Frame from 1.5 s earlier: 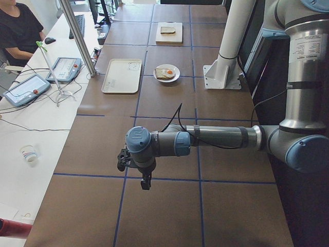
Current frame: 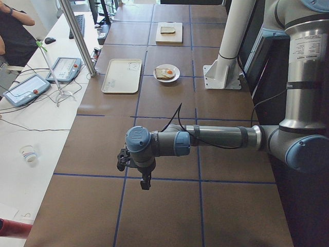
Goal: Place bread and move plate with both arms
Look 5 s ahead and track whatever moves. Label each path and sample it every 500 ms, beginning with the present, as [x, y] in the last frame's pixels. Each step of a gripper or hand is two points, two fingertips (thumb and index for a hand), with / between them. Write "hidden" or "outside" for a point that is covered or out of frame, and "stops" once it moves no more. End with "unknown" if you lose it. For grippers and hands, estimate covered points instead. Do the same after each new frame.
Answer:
robot's right gripper: [168, 2]/outside [167, 2]/outside [165, 3]/outside [163, 5]/[163, 1] [165, 13]/[166, 9] [167, 20]/[168, 17] [167, 26]/[167, 22] [167, 29]/[168, 25] stops

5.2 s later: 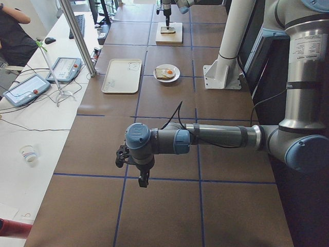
plain bread slice: [168, 30] [168, 30] [168, 31] [167, 30] [165, 28] [162, 25] [158, 30] [157, 39] [164, 59] [166, 67] [167, 71]
robot's right gripper: [168, 31]/[169, 27] [168, 31]/[169, 28] [168, 29]/[168, 29] [168, 28]/[168, 28] [166, 23]/[166, 23] [163, 20]/[163, 20] [157, 20]/[157, 20] [157, 34]/[157, 34] [168, 54]/[168, 54] [171, 63]/[171, 63] [168, 66]/[168, 66]

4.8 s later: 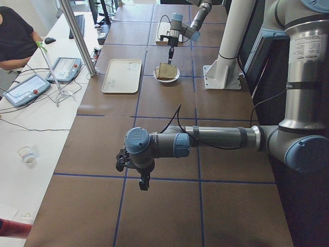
robot's left gripper: [148, 186]/[151, 167] [147, 185]/[151, 166] [147, 185]/[150, 166] [146, 181]/[149, 163] [136, 165]/[140, 147] [135, 136]/[136, 120] [140, 110]/[138, 95] [149, 100]/[146, 86] [160, 91]/[157, 80] [167, 85]/[164, 76] [167, 86]/[165, 78]
robot's right gripper: [170, 65]/[170, 65] [166, 66]/[166, 66] [164, 66]/[164, 66] [162, 63]/[163, 63] [152, 54]/[154, 54] [145, 40]/[147, 36] [146, 29]/[145, 22] [151, 20]/[149, 14] [159, 15]/[157, 11] [162, 13]/[160, 9] [162, 13]/[160, 9]

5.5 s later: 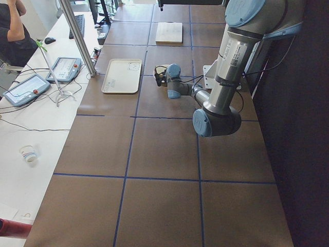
plain bread slice: [164, 71] [164, 71] [164, 71] [164, 70] [164, 70] [159, 68] [154, 66] [146, 65] [136, 66] [126, 67] [121, 68]
white plate with egg toast: [167, 73] [167, 73] [166, 73] [166, 73] [166, 73] [161, 71] [156, 68] [148, 68] [138, 69] [128, 70] [123, 71]
robot's left gripper: [168, 85]/[167, 79] [171, 84]/[169, 78] [171, 83]/[170, 78] [171, 83]/[170, 78] [171, 82]/[170, 79] [170, 78]/[170, 76] [163, 72]/[163, 72] [156, 67]/[156, 66] [144, 63]/[144, 63] [135, 69]/[134, 68] [132, 73]/[132, 73]

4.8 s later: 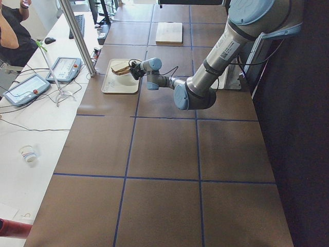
hand on the left: outside outside outside [22, 26]/[24, 27] [17, 22]/[19, 23] [11, 18]/[14, 19] [5, 14]/[9, 15] [2, 8]/[4, 8] [13, 20]/[17, 23] [31, 38]/[37, 47] [35, 42]/[41, 51]
hand on the right: outside outside outside [6, 3]/[5, 1] [8, 5]/[7, 2] [11, 8]/[10, 4] [13, 10]/[13, 5] [10, 4]/[10, 1] [20, 18]/[21, 18] [34, 39]/[36, 44] [38, 44]/[42, 50]
robot's left gripper: [133, 71]/[133, 71] [131, 74]/[131, 73] [131, 77]/[129, 73] [132, 87]/[126, 76] [123, 103]/[119, 89] [114, 121]/[112, 107] [119, 147]/[122, 132] [133, 175]/[138, 159] [144, 183]/[148, 164] [148, 184]/[151, 165] [148, 183]/[151, 164]
robot's right gripper: [162, 10]/[160, 6] [162, 10]/[160, 6] [162, 10]/[160, 6] [162, 10]/[160, 6] [162, 10]/[161, 6] [162, 10]/[161, 7] [162, 10]/[160, 7] [161, 8]/[160, 5] [161, 6]/[161, 3] [164, 4]/[165, 0] [169, 3]/outside

